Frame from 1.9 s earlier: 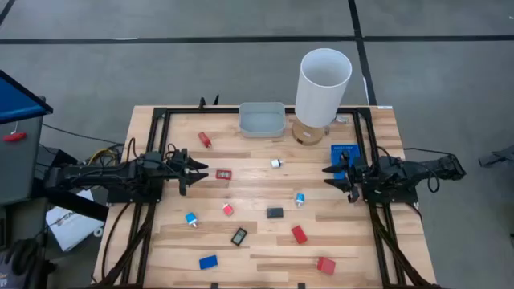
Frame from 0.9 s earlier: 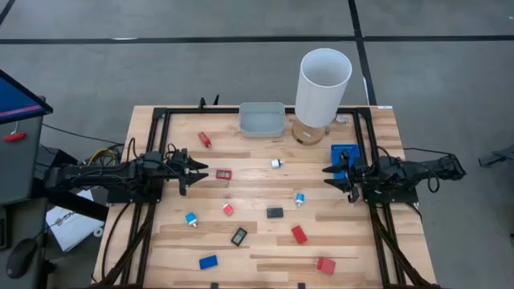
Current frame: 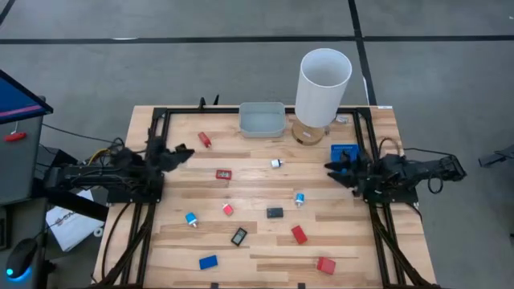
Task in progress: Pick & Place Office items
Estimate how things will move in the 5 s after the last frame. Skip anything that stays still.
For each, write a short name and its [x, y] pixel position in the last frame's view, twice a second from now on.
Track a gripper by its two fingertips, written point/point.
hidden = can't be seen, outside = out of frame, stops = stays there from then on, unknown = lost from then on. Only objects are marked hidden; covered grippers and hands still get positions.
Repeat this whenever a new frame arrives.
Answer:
robot's left gripper: [195, 150]/[189, 154] [195, 161]/[187, 164] [212, 168]/[205, 172] [174, 157]/[162, 168] [169, 157]/[157, 169] [184, 172]/[169, 188] [192, 193]/[180, 212] [209, 213]/[199, 231] [214, 217]/[205, 235] [212, 214]/[201, 232] [213, 206]/[203, 223]
robot's right gripper: [327, 173]/[324, 166] [347, 172]/[338, 169] [358, 178]/[348, 173] [350, 238]/[340, 229] outside outside [334, 285]/[342, 267] [334, 285]/[344, 260] [322, 279]/[333, 257] [321, 271]/[328, 248] [324, 276]/[331, 253]

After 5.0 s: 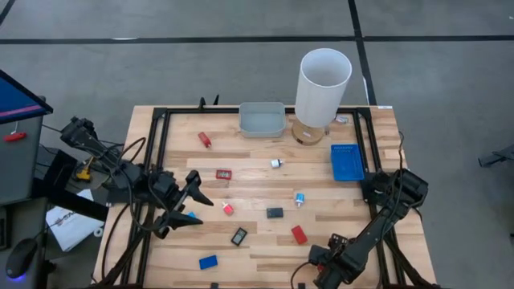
large red box: [326, 265] [326, 265] [317, 271] [303, 262] [288, 252] [267, 245] [254, 238] [250, 232] [250, 231] [247, 231] [223, 224]
robot's left gripper: [213, 206]/[203, 223] [213, 205]/[203, 222] [216, 209]/[207, 226] [217, 209]/[209, 225] [222, 208]/[217, 225] [240, 219]/[231, 241] [248, 221]/[239, 242] [253, 221]/[244, 242] [254, 219]/[248, 233] [252, 222]/[248, 231] [222, 221]/[219, 230]
robot's right gripper: [324, 276]/[331, 253] [325, 271]/[331, 251] [314, 281]/[318, 267] [313, 276]/[317, 264] [279, 252]/[282, 242] [259, 245]/[257, 238] [252, 239]/[249, 233] [248, 230]/[245, 224] [246, 227]/[243, 221] [246, 228]/[242, 220] [243, 223]/[239, 213]

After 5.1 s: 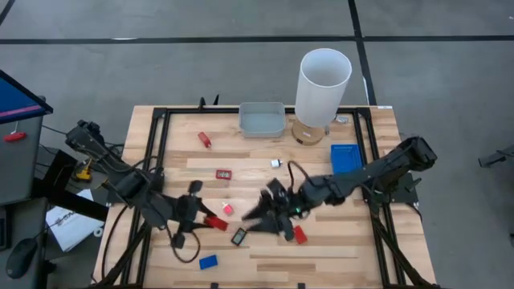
large red box: [216, 222] [246, 177] [263, 124] [260, 112] [251, 118] [247, 118] stops
robot's left gripper: [217, 216]/[215, 224] [246, 169]/[249, 175] [262, 121]/[265, 125] [256, 108]/[261, 110] [249, 114]/[254, 116] [243, 115]/[248, 116] [242, 116]/[250, 117] [249, 102]/[256, 104] [195, 111]/[201, 113] [190, 150]/[191, 158] [209, 148]/[201, 157]
robot's right gripper: [246, 232]/[242, 222] [271, 271]/[272, 262] [285, 275]/[287, 267] [294, 277]/[296, 269] [294, 275]/[296, 267] [293, 274]/[296, 266] [294, 274]/[296, 266] [293, 272]/[296, 265] [290, 263]/[293, 256] [288, 261]/[292, 254] [288, 257]/[291, 250]

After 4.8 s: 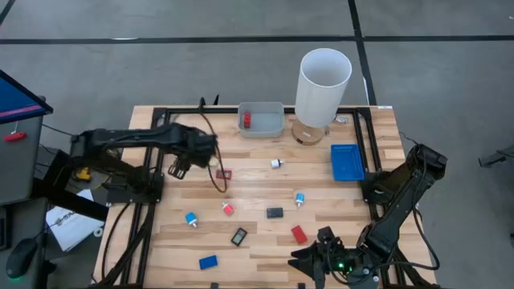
narrow red box: hidden hidden hidden [205, 140] [205, 140] hidden hidden hidden [249, 128] [261, 119] [262, 116]
robot's left gripper: [195, 151]/[189, 161] [211, 139]/[204, 148] [206, 133]/[200, 142] [210, 133]/[204, 142] [210, 135]/[204, 144] [205, 139]/[198, 147] [202, 138]/[199, 142] [225, 136]/[225, 142] [251, 124]/[256, 127] [257, 118]/[262, 119] [260, 111]/[266, 112]

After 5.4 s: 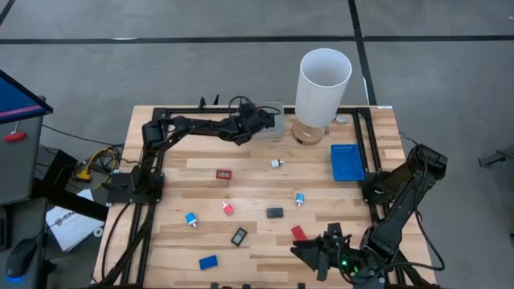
robot's left gripper: [253, 112]/[258, 112] [252, 114]/[258, 114] [250, 112]/[258, 111] [247, 105]/[256, 103] [232, 137]/[235, 145] [185, 191]/[185, 200] [193, 221]/[184, 232] [197, 218]/[187, 229] [198, 210]/[189, 222] [199, 215]/[194, 222] [218, 217]/[216, 224]

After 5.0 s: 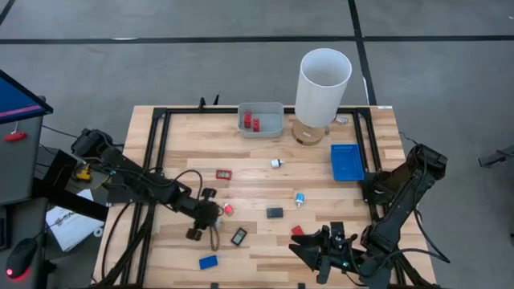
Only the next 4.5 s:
small blue and white bottle: hidden hidden [270, 116] [264, 110] hidden hidden [258, 117] stops
robot's left gripper: [218, 217]/[216, 224] [258, 151]/[261, 157] [269, 117]/[273, 122] [263, 113]/[267, 117] [255, 108]/[259, 112] [254, 107]/[259, 113] [257, 112]/[260, 119] [259, 168]/[258, 180] [275, 161]/[277, 175] [274, 157]/[277, 169]
robot's right gripper: [289, 245]/[291, 237] [287, 241]/[289, 233] [285, 238]/[288, 230] stops

